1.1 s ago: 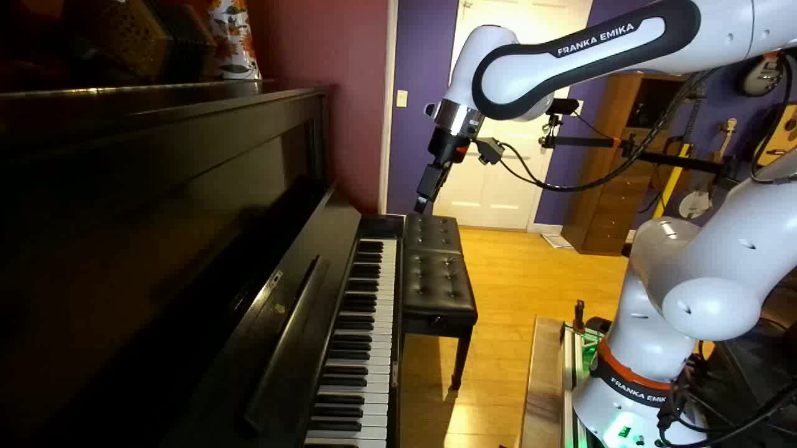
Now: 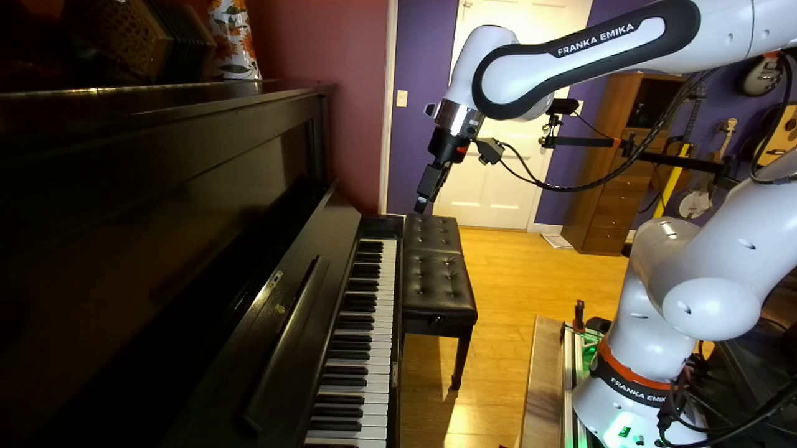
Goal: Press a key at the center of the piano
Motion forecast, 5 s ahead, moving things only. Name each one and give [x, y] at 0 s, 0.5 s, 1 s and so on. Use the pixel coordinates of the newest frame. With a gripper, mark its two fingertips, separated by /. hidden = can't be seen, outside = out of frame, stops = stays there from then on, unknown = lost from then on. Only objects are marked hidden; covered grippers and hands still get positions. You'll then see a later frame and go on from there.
gripper: [430, 201]/[420, 212] [427, 205]/[418, 218] [412, 247]/[407, 267] [402, 276]/[394, 298] [391, 290]/[383, 314] [385, 299]/[380, 313] [372, 325]/[372, 326] [363, 336]/[363, 336] [359, 346]/[359, 346] [359, 346]/[359, 346] [351, 339]/[351, 340]

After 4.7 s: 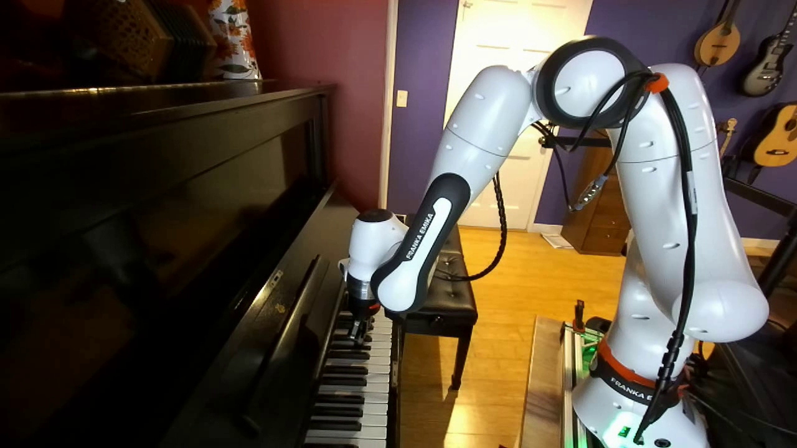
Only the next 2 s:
gripper: [358, 346]/[358, 346] [349, 332]/[348, 333] [355, 322]/[355, 322] [380, 312]/[376, 327] [402, 288]/[396, 314]

